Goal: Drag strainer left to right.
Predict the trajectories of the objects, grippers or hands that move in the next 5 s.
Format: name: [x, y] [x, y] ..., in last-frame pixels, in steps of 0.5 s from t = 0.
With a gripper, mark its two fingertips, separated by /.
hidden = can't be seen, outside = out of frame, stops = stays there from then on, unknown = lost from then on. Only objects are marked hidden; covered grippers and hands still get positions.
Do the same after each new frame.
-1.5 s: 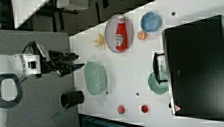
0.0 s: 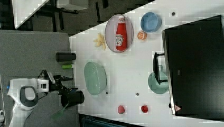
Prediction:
green oval strainer: [95, 78] [95, 78] [96, 78] [96, 78] [98, 78] [101, 77] [105, 77] [109, 77] [116, 77] [125, 76] [132, 76]
black robot gripper: [73, 79]/[78, 89] [81, 76]/[84, 87] [88, 74]/[91, 86] [94, 73]/[97, 86] [100, 71]/[102, 85] [103, 69]/[105, 84] [107, 67]/[108, 82] [112, 68]/[113, 83] [121, 67]/[122, 83] [131, 65]/[131, 82] [135, 65]/[137, 82]

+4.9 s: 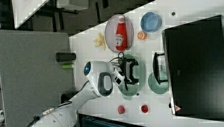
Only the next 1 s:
black robot gripper: [138, 64]/[139, 81] [128, 67]/[130, 84] [118, 70]/[121, 86]

